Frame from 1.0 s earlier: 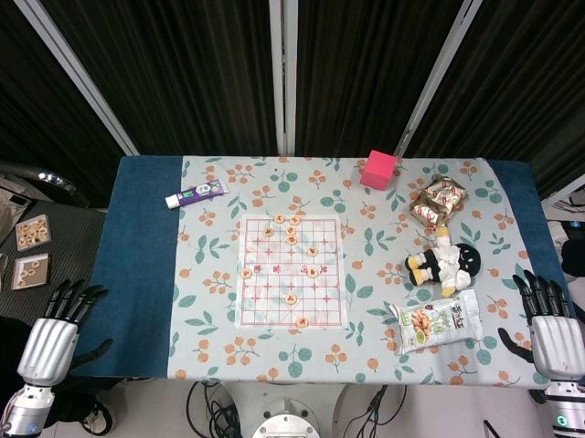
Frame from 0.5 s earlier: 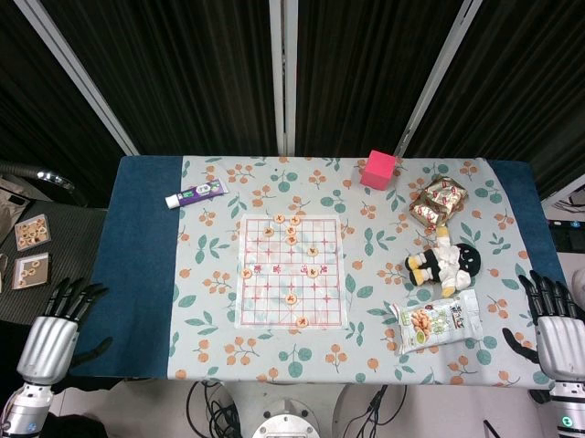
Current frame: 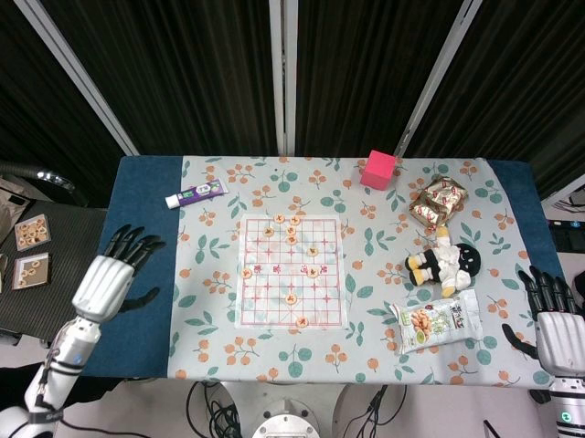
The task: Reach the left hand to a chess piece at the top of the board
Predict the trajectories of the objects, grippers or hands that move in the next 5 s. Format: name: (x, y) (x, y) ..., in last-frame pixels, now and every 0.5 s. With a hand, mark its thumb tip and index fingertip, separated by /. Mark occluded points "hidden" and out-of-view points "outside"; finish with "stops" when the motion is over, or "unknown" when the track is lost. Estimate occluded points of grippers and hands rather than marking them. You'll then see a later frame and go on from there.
round wooden chess piece: (268, 232) (268, 232) (268, 232) (268, 232) (268, 232) (268, 232) (268, 232) (270, 233) (264, 219) stops
left hand: (158, 288)/(165, 244) (222, 258)/(231, 220) (256, 239)/(261, 208) (269, 236)/(271, 214) (270, 241)/(272, 221) (265, 238)/(267, 224) (267, 238)/(269, 224) (269, 237)/(270, 227) (262, 225)/(263, 214) stops
right hand: (504, 325)/(519, 271) (506, 327)/(522, 274) (512, 326)/(531, 274) (517, 325)/(540, 273) (525, 324)/(548, 272) (530, 325)/(556, 272) (530, 325)/(555, 273) (531, 326)/(556, 274) (534, 327)/(559, 275) (541, 326)/(568, 273) (538, 325)/(565, 273)

